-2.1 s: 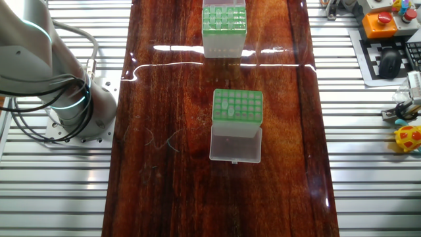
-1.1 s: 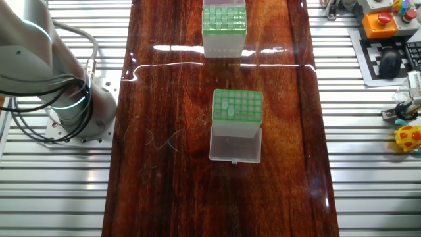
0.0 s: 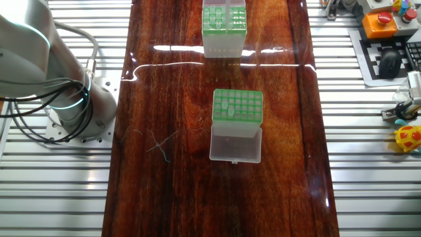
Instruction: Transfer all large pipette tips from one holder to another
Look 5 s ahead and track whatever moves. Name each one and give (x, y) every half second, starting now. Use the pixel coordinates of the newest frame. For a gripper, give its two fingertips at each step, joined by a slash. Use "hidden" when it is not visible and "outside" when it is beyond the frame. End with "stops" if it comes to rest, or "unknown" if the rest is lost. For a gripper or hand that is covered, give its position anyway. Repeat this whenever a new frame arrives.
clear large pipette tip: (228, 13) (219, 26) (217, 34) (219, 43) (220, 56) (222, 61) (224, 67) (228, 77) (228, 79) (226, 86) (226, 87)
gripper: outside (214, 12)/(216, 15) (217, 11)/(218, 14) (217, 22)/(218, 26) (221, 37)/(222, 40) (219, 38)/(221, 41) (228, 55)/(230, 58) (228, 57)/(230, 60) (227, 61)/(229, 64) (228, 66)/(229, 69) (226, 67)/(227, 70)

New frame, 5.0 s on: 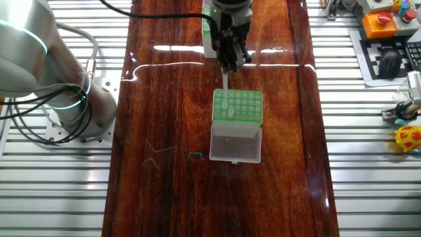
clear large pipette tip: (226, 87) (226, 90) (226, 94) (225, 101) (225, 107) stops
gripper: (225, 67)/(227, 70) (227, 70)/(228, 73) (226, 74)/(228, 77) (223, 69)/(229, 81) (224, 70)/(230, 81) (224, 70)/(230, 81) (224, 70)/(230, 81) (224, 68)/(230, 80) (227, 47)/(231, 54) (226, 45)/(230, 51) (231, 31)/(235, 37)

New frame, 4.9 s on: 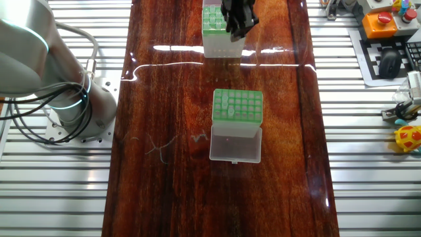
gripper: (231, 32)/(234, 39) (230, 31)/(233, 37) (225, 31)/(229, 36) (228, 21)/(231, 27) (228, 21)/(229, 27) (233, 17)/(234, 22) (232, 17)/(233, 22) (234, 22)/(234, 28) stops

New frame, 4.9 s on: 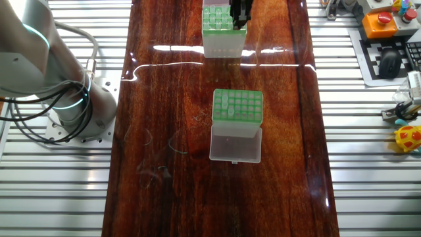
clear large pipette tip: (230, 36) (230, 36) (230, 36) (230, 36) (230, 36) (230, 36) (231, 36) (233, 35) (232, 29) (231, 22) (230, 18)
gripper: (235, 23)/(236, 29) (233, 25)/(234, 30) (234, 24)/(234, 30) (233, 23)/(233, 28) (229, 23)/(229, 28) (230, 22)/(230, 28) (231, 23)/(231, 26) (235, 18)/(235, 21) (233, 8)/(234, 11) outside/(231, 2) outside

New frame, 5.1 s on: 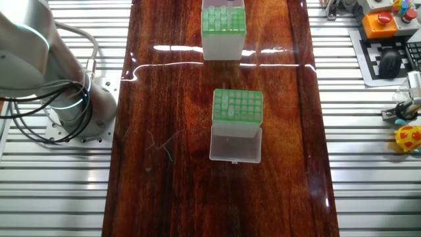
clear large pipette tip: (230, 18) (228, 13) (227, 13) (225, 12) (225, 12) (224, 13) (221, 25) (218, 30) (218, 49) (217, 56) (219, 62)
gripper: outside outside outside outside outside outside (214, 9)/(215, 12) (216, 9)/(218, 12) (217, 17)/(219, 20) (213, 38)/(215, 40) (216, 40)/(217, 43)

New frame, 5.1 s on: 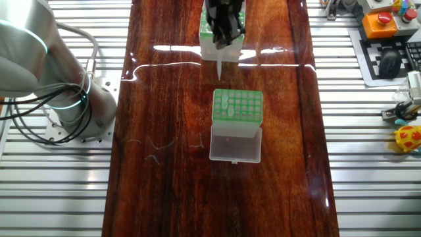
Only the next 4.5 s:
clear large pipette tip: (219, 63) (222, 68) (225, 72) (227, 76) (226, 79) (227, 83) (226, 87) (226, 92) (225, 99) (225, 101)
gripper: (220, 44)/(222, 47) (225, 46)/(227, 49) (226, 50)/(227, 53) (225, 57)/(227, 60) (225, 60)/(227, 63) (226, 64)/(228, 67) (227, 69)/(229, 72) (225, 67)/(230, 74) (224, 60)/(232, 73) (220, 40)/(226, 53)

